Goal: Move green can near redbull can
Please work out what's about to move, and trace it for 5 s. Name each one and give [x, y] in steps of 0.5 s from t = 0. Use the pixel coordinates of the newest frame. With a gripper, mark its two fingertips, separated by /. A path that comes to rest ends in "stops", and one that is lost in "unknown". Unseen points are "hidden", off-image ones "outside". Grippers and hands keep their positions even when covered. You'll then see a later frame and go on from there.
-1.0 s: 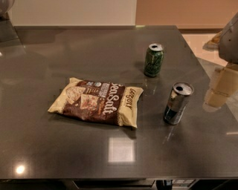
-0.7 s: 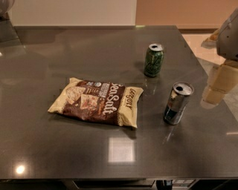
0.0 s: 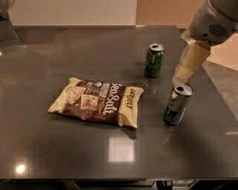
green soda can: [154, 60] [154, 60] [154, 60] [154, 60] [154, 60] [156, 59] [158, 58] [165, 60] [166, 68] [161, 77] [158, 82]
robot gripper: [177, 81]/[183, 36] [158, 71]/[171, 36] [149, 67]/[165, 40] [147, 63]/[163, 42] [147, 62]/[160, 45] [151, 58]/[159, 50] [154, 56]/[162, 49] [162, 59]/[168, 51] [164, 67]/[170, 58] [158, 77]/[165, 67] [155, 82]/[161, 72]

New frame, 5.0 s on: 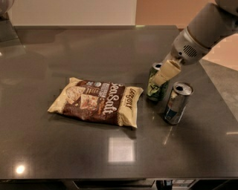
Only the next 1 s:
green soda can: [158, 82] [157, 85] [155, 89]
robot gripper: [155, 82]/[161, 72] [155, 86]/[160, 75] [154, 90]/[159, 78]

